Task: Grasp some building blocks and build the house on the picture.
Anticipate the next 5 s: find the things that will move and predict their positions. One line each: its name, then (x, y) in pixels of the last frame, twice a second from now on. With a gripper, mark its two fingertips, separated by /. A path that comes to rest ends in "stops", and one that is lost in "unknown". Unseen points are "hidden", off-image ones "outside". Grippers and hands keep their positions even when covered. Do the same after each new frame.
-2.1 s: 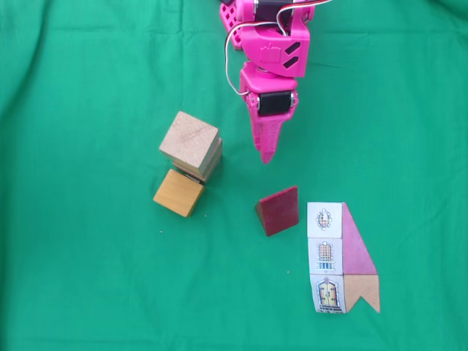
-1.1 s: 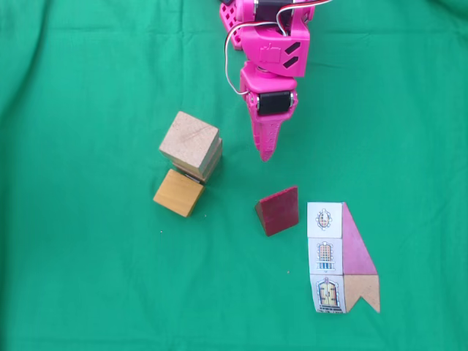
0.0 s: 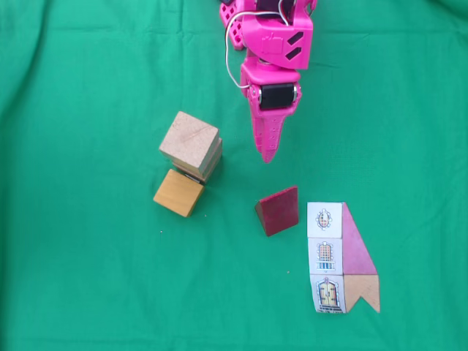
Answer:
pink robot gripper: (265, 159)/(268, 162) (261, 153)/(274, 157) (259, 154)/(278, 158) (260, 167)/(280, 168) (272, 174)/(292, 173) (281, 174)/(301, 171) (275, 174)/(312, 168) (257, 173)/(308, 169) (249, 173)/(304, 170) (248, 171)/(302, 168) (247, 169)/(300, 165)

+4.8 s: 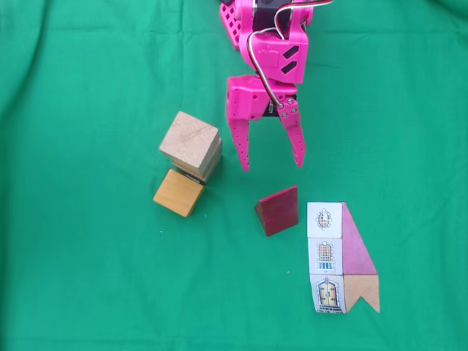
pink robot gripper: (246, 170)/(299, 166) (247, 168)/(300, 164) (248, 183)/(302, 177) (252, 197)/(305, 190) (255, 204)/(307, 194) (248, 204)/(302, 195) (243, 207)/(305, 195) (242, 211)/(308, 196) (241, 213)/(307, 197) (241, 213)/(308, 198) (242, 214)/(300, 202)

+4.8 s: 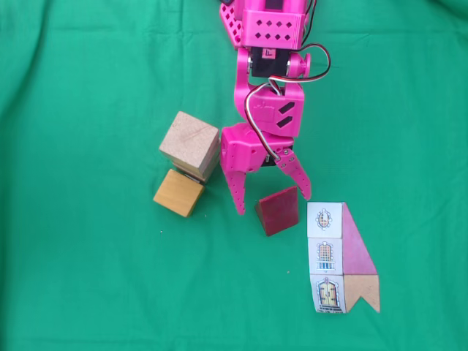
dark red triangular block: (277, 211) (265, 216) (264, 216) (264, 222) (271, 228) (276, 235) (238, 248) (199, 248) (185, 234) (187, 216) (174, 206)
pink robot gripper: (241, 214)/(308, 198) (243, 214)/(288, 208) (244, 214)/(288, 208) (245, 218)/(291, 212) (252, 221)/(301, 216) (255, 222)/(312, 220) (214, 232)/(276, 238) (174, 230)/(234, 243) (159, 219)/(216, 233) (161, 204)/(216, 217) (149, 193)/(202, 209)

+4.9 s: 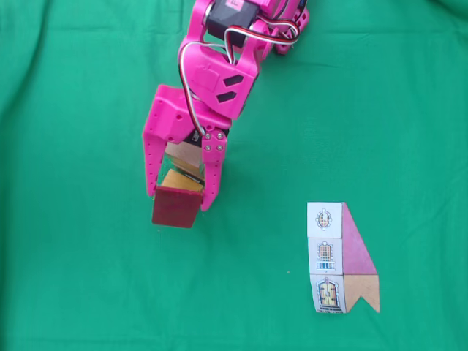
dark red triangular block: (176, 207) (167, 202) (173, 198) (178, 193) (182, 191) stops
pink robot gripper: (151, 195)/(204, 209) (141, 188)/(194, 206) (147, 186)/(199, 203) (152, 183)/(203, 199) (155, 181)/(209, 196) (156, 180)/(217, 195) (159, 178)/(222, 191) (162, 175)/(228, 186) (216, 171)/(281, 176) (261, 173)/(322, 167) (265, 175)/(323, 168)

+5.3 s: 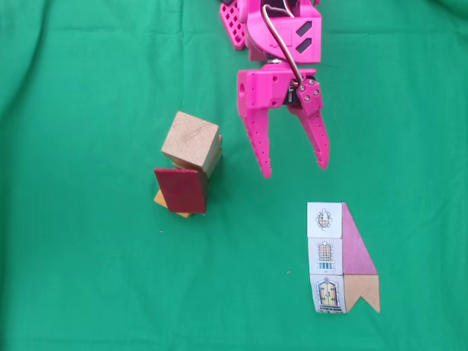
pink robot gripper: (268, 177)/(324, 168) (266, 178)/(322, 169) (266, 178)/(322, 170) (266, 178)/(325, 173) (275, 177)/(331, 178) (285, 176)/(328, 181) (290, 175)/(313, 181) (296, 174)/(306, 177) (300, 174)/(307, 177) stops

